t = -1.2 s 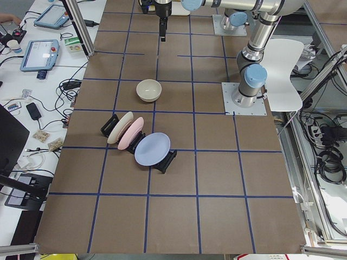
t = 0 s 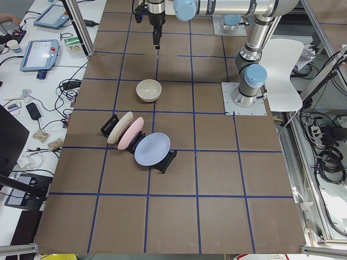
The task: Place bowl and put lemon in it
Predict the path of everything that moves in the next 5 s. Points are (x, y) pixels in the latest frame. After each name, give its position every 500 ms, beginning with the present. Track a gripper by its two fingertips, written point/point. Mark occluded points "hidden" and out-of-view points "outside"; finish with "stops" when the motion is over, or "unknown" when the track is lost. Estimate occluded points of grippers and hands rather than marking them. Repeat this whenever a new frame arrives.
cream bowl: (149, 90) (149, 90) (149, 90) (149, 90) (149, 90) (148, 85) (148, 77) (150, 61) (152, 49) stops
right gripper: (158, 49)/(156, 46) (142, 84)/(138, 82) (141, 94)/(138, 91) (143, 100)/(141, 97) (145, 106)/(144, 103) (145, 100)/(144, 98) (146, 90)/(145, 89) (149, 73)/(148, 71) (152, 58)/(151, 57) (153, 56)/(152, 53) (154, 53)/(153, 50)

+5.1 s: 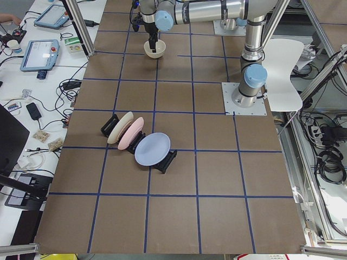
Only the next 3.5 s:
right gripper: (155, 53)/(153, 49) (158, 49)/(157, 46) (161, 45)/(161, 42) stops

